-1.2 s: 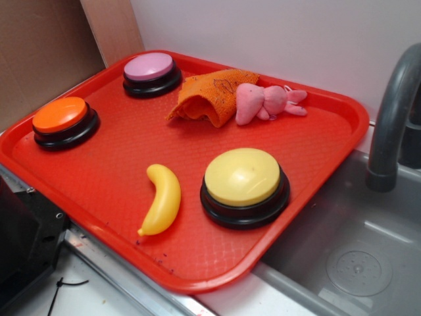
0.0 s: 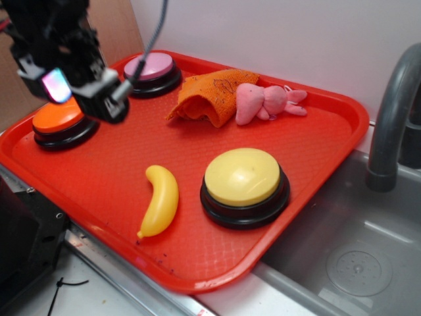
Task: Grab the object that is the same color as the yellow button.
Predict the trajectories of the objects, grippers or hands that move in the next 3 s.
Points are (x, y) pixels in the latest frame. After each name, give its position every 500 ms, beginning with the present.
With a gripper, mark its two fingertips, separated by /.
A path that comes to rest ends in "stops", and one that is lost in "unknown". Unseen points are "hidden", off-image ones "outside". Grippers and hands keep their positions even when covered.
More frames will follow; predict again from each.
yellow toy banana: (162, 201) (162, 201) (162, 201) (151, 197) (139, 192) (90, 100) (60, 45)
robot's right gripper: (66, 92)/(111, 103) (115, 156)/(164, 170) (138, 195)/(186, 216) (153, 203)/(198, 222) (148, 194)/(178, 204) (93, 114)/(127, 117) (54, 25)/(88, 23)

